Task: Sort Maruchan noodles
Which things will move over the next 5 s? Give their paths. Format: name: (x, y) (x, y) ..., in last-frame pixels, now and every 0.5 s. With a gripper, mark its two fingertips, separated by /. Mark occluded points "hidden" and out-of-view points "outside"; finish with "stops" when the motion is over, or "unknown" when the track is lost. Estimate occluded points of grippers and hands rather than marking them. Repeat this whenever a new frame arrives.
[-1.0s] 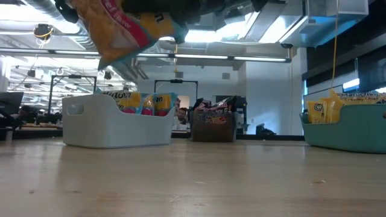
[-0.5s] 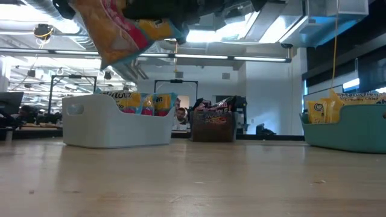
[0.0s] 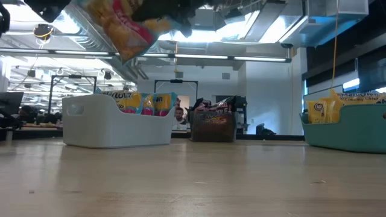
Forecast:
yellow and pink Maruchan noodle packet: (127, 17) (116, 62) (119, 83) (122, 94) (120, 93) (119, 93) (119, 95) (117, 99) stops
robot's left gripper: outside outside outside outside outside outside (89, 1)/outside (89, 0)/outside outside (108, 11)/(107, 2) (131, 8)/(130, 5)
robot's right gripper: (134, 18)/(138, 24) (117, 61)/(121, 68) (123, 81)/(127, 88) (129, 89)/(136, 98) (111, 64)/(121, 79) (94, 53)/(99, 60) (87, 54)/(87, 54) (85, 60)/(86, 61) (110, 22)/(110, 22) outside outside

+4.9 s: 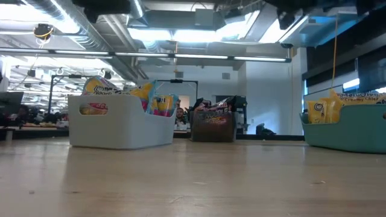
robot's left gripper: (130, 12)/(130, 7) (121, 10)/(121, 10) (101, 15)/(101, 15) (101, 30)/(101, 30) (100, 32)/(100, 32) (105, 54)/(105, 54) stops
robot's right gripper: outside outside (302, 14)/(302, 14) (315, 26)/(314, 27) (308, 53)/(307, 53) (307, 58)/(307, 58) stops

